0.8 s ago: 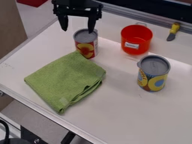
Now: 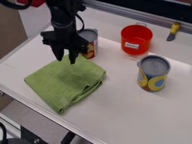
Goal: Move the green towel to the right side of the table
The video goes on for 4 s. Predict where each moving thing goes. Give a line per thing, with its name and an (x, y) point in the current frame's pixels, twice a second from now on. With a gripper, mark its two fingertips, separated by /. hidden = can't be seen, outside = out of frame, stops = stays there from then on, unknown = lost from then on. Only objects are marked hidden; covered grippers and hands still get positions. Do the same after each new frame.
green towel: (65, 81) (65, 81) (65, 81) (75, 86) (90, 94) (103, 101) (107, 104) stops
black robot gripper: (60, 61)/(73, 64) (60, 75)/(65, 76) (61, 80)/(64, 80) (71, 84)/(74, 85) (85, 91)/(88, 92) (98, 98)/(101, 99) (101, 103)/(105, 103) (82, 87)/(96, 88) (64, 71)/(86, 72)

